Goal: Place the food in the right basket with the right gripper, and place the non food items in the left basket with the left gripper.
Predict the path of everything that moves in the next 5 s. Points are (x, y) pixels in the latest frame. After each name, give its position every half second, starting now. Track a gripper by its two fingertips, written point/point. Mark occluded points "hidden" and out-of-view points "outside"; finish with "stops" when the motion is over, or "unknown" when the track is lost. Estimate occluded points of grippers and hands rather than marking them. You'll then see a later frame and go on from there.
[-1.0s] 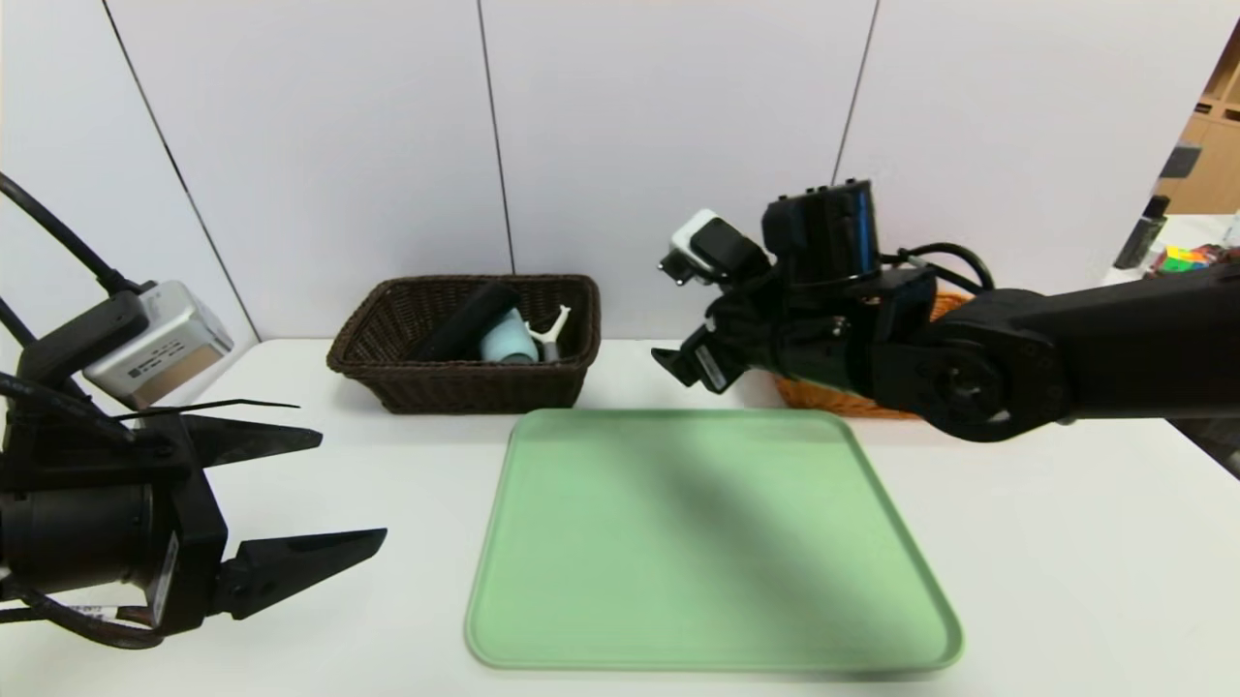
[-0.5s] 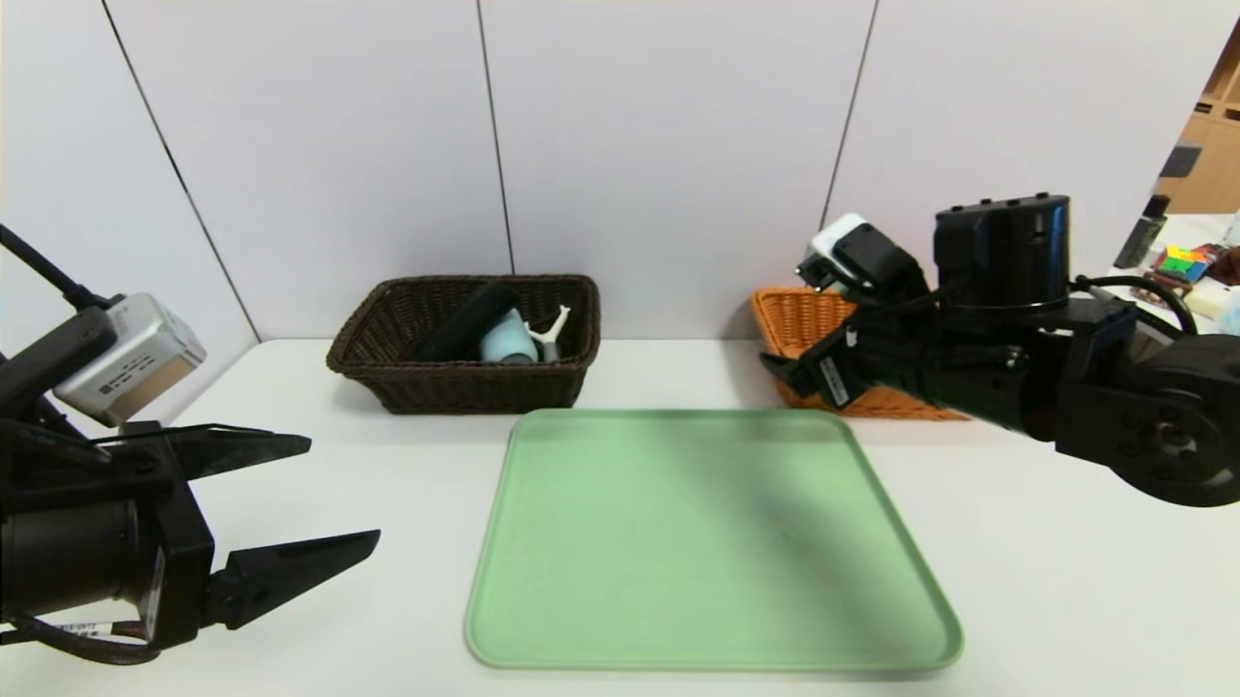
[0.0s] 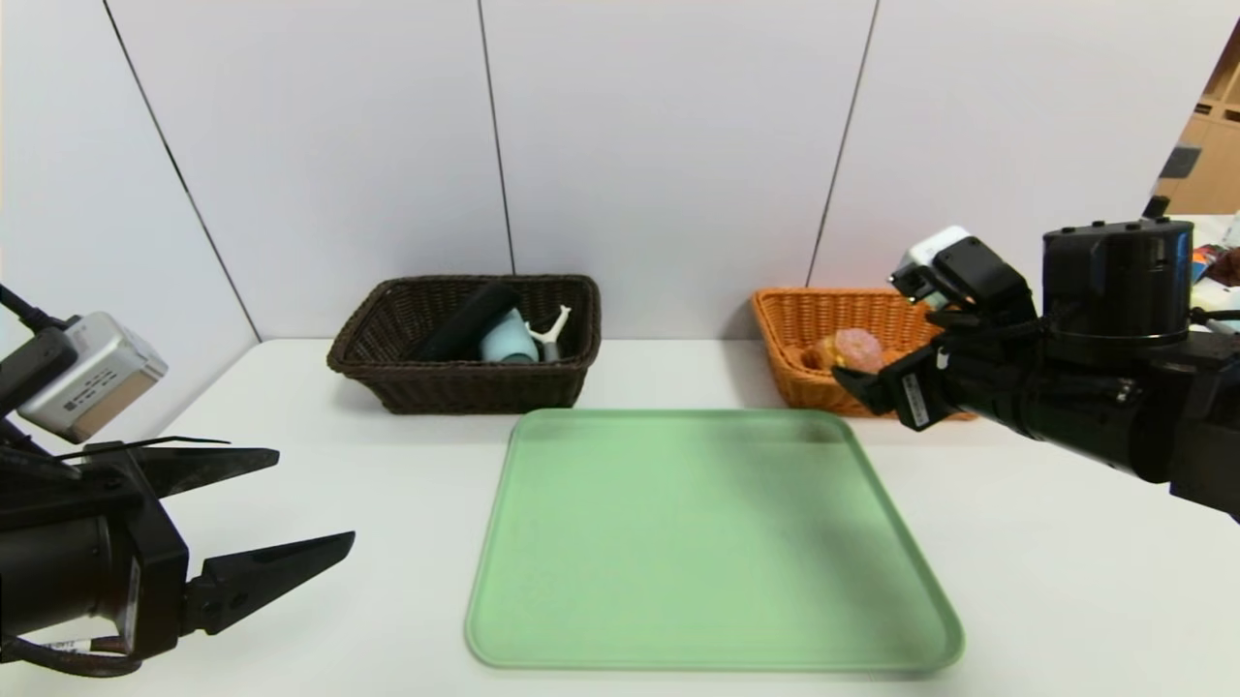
left gripper: (279, 455)/(356, 532) (264, 462)/(344, 538) (217, 496)/(303, 568) (167, 531)/(260, 600) (125, 576)/(229, 649) (145, 621)/(247, 689) (158, 646)/(258, 695) (167, 666)/(266, 695) (175, 687)/(274, 695) outside outside
right gripper: (831, 368)/(926, 318) (911, 377)/(1021, 327) (971, 404)/(1098, 348) (1029, 432)/(1174, 371) (1094, 462)/(1233, 399) (1126, 487)/(1238, 423) (1148, 502)/(1238, 438) (1168, 516)/(1238, 450) (1189, 529)/(1238, 463) (1217, 571)/(1238, 504) (1226, 626)/(1238, 555)

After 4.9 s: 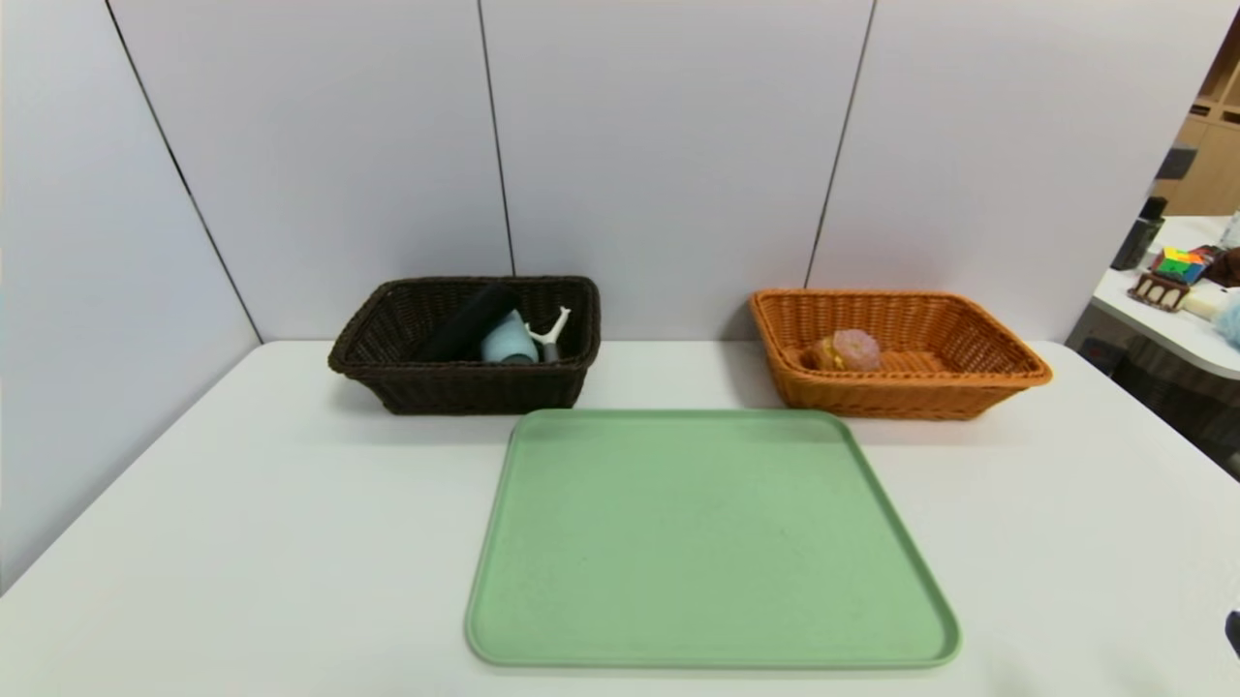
right gripper: (1226, 614)/(1238, 544) (1226, 659)/(1238, 586) (1230, 689)/(1238, 616) (1236, 695)/(1238, 623) outside outside outside outside outside outside outside

